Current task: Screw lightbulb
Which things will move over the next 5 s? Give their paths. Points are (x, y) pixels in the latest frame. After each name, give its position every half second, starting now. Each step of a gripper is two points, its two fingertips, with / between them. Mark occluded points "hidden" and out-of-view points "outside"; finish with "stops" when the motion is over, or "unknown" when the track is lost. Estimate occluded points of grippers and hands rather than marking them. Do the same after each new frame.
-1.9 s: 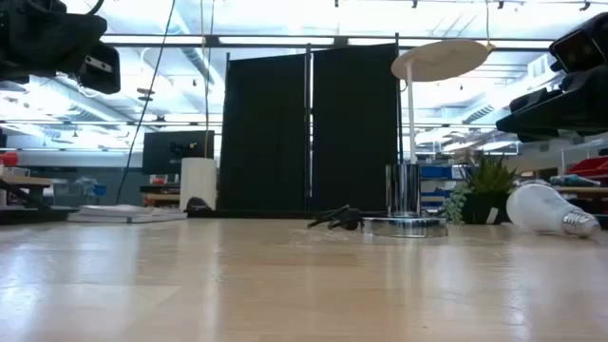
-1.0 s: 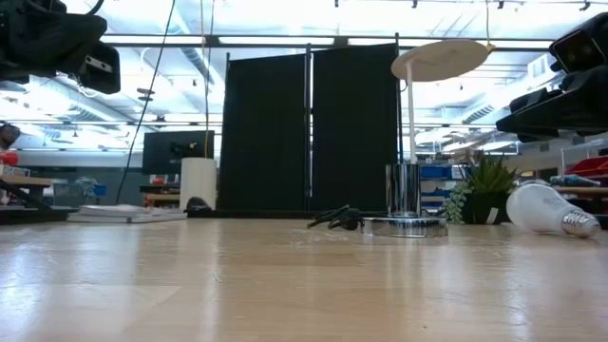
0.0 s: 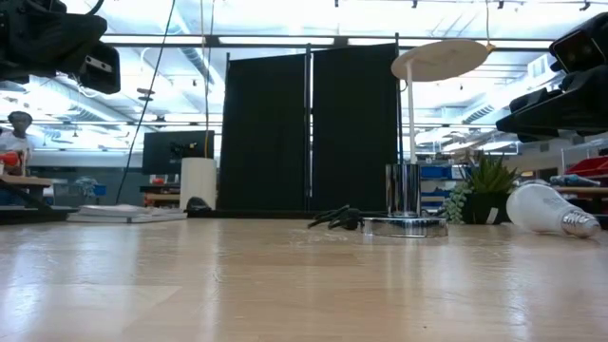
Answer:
robot's left gripper: (106, 30)/(106, 30) (107, 30)/(107, 30) (106, 15)/(106, 15) (121, 8)/(121, 8) (138, 29)/(138, 29) (153, 46)/(153, 46) (195, 16)/(195, 16) (270, 16)/(272, 13) (370, 42)/(379, 34) (408, 73)/(418, 66) (409, 71)/(419, 64)
robot's right gripper: (514, 122)/(497, 127) (514, 122)/(497, 127) (514, 122)/(497, 127) (514, 122)/(497, 127) (504, 125)/(488, 114) (516, 61)/(496, 62) outside (484, 56)/(477, 71) (519, 132)/(524, 142) (529, 175)/(539, 178) (540, 198)/(552, 197)

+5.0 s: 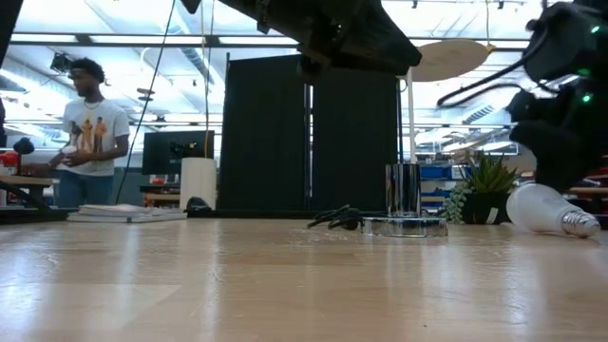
white light bulb: (549, 210) (541, 212) (552, 211) hidden hidden hidden hidden (533, 210) (515, 210) (564, 210) (545, 209)
robot's left gripper: (409, 71)/(419, 64) (394, 82)/(402, 78) (434, 119)/(459, 118) (448, 142)/(479, 144) (455, 121)/(489, 116) (477, 85)/(516, 76) (467, 122)/(505, 117) (475, 129)/(525, 113) (482, 133)/(532, 126) (482, 138)/(533, 134) (469, 153)/(522, 159)
robot's right gripper: (540, 198)/(552, 197) (522, 224)/(531, 226) (495, 220)/(504, 225) (559, 202)/(559, 209) outside outside outside outside outside (593, 203)/(596, 198) (550, 193)/(549, 190)

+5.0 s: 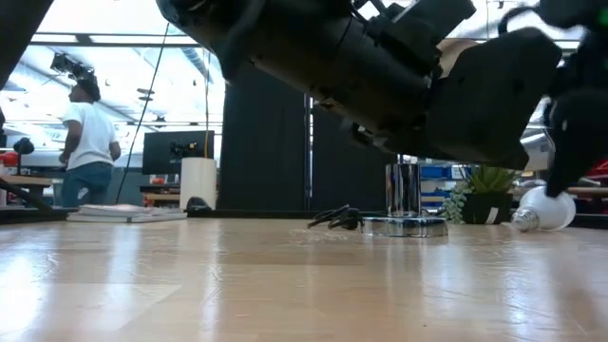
white light bulb: (545, 209) (541, 209) (547, 209) (560, 210) (560, 210) (550, 209) (496, 208) (452, 207) (447, 207) (449, 206) (434, 207)
robot's left gripper: (469, 153)/(522, 159) (474, 153)/(533, 153) (483, 148)/(548, 147) (483, 151)/(548, 151) (482, 162)/(551, 162) (467, 183)/(531, 186) (451, 198)/(509, 204) (421, 200)/(476, 203) (410, 187)/(457, 200) (417, 204)/(477, 207) (413, 200)/(476, 210)
robot's right gripper: (550, 193)/(549, 190) (544, 153)/(544, 143) (539, 173)/(544, 165) (569, 203)/(575, 195) (572, 213)/(577, 209) (590, 231)/(593, 230) (519, 213)/(515, 216) (524, 208)/(516, 207) (528, 228)/(519, 221) (498, 230)/(489, 224) (496, 226)/(484, 223)

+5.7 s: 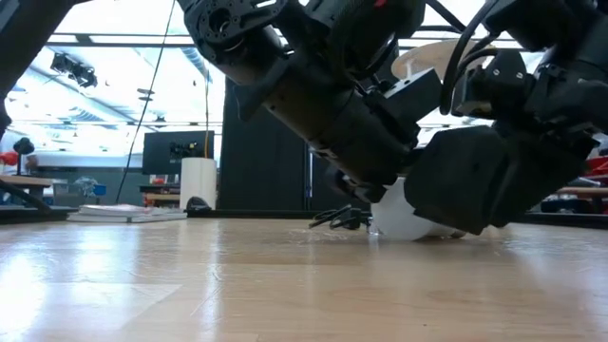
white light bulb: (413, 209) (401, 204) (394, 127) (392, 108) (391, 109) (390, 110) (387, 110) (384, 109) (381, 112) (377, 117) (380, 118)
robot's left gripper: (428, 214)/(479, 228) (422, 214)/(458, 226) (408, 142)/(439, 145) (381, 116)/(398, 119) (388, 127)/(402, 131) (402, 129)/(417, 127) (417, 110)/(433, 105) (412, 109)/(428, 105) (400, 125)/(414, 115) (399, 133)/(412, 120) (405, 133)/(419, 121)
robot's right gripper: (492, 222)/(479, 221) (511, 201)/(499, 204) (497, 148)/(489, 156) (455, 105)/(454, 112) (465, 108)/(460, 119) (439, 103)/(438, 113) (427, 114)/(427, 123) (417, 116)/(417, 126) (420, 121)/(420, 132) (426, 156)/(427, 164) (394, 144)/(396, 152)

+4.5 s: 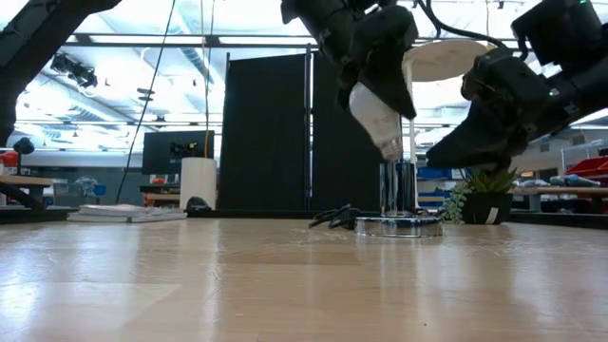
white light bulb: (377, 117) (380, 118) (383, 118) (386, 124) (385, 131) (378, 128) (381, 127) (383, 126) (390, 124) (398, 118) (397, 117)
chrome lamp base with socket: (398, 205) (396, 205) (395, 205) (390, 205) (380, 205) (373, 205) (376, 205) (380, 205) (394, 205) (415, 204) (417, 204)
black power cord: (337, 219) (337, 219) (336, 219) (335, 218) (329, 217) (321, 217) (321, 217) (321, 217) (324, 218) (338, 218) (340, 219)
robot's left gripper: (399, 133)/(412, 120) (405, 133)/(419, 121) (416, 125)/(429, 113) (425, 148)/(438, 140) (413, 153)/(425, 144) (408, 148)/(421, 141) (411, 147)/(424, 143) (415, 145)/(429, 140) (421, 142)/(436, 136) (430, 135)/(447, 128) (428, 139)/(445, 129)
robot's right gripper: (426, 156)/(427, 164) (394, 144)/(396, 152) (418, 151)/(419, 158) (417, 175)/(418, 182) (419, 177)/(419, 183) (439, 170)/(435, 177) (425, 169)/(421, 174) (387, 176)/(387, 181) (379, 184)/(378, 186) (406, 185)/(400, 189) (401, 186)/(394, 191)

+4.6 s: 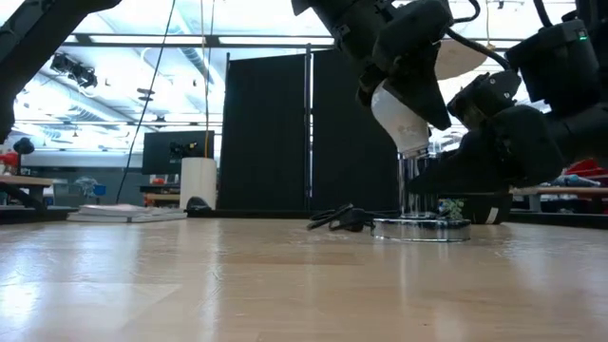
white light bulb: (400, 117) (397, 118) (394, 118) (391, 120) (389, 121) (389, 122) (389, 121) (391, 120) (388, 120) stops
chrome lamp base with socket: (420, 204) (417, 204) (414, 204) (410, 204) stops
robot's left gripper: (429, 136)/(446, 129) (429, 139)/(445, 128) (423, 142)/(440, 132) (418, 144)/(434, 134) (418, 144)/(434, 135) (419, 143)/(432, 136) (425, 140)/(440, 132) (434, 134)/(450, 125) (436, 127)/(453, 121) (440, 103)/(457, 94) (485, 21)/(508, 4)
robot's right gripper: (404, 188)/(397, 192) (397, 184)/(391, 188) (384, 173)/(378, 179) (372, 166)/(367, 171) (376, 173)/(370, 178) (401, 192)/(392, 197) (403, 191)/(393, 196) (418, 194)/(406, 200) (426, 190)/(413, 197) (425, 190)/(413, 198) (437, 193)/(423, 200)

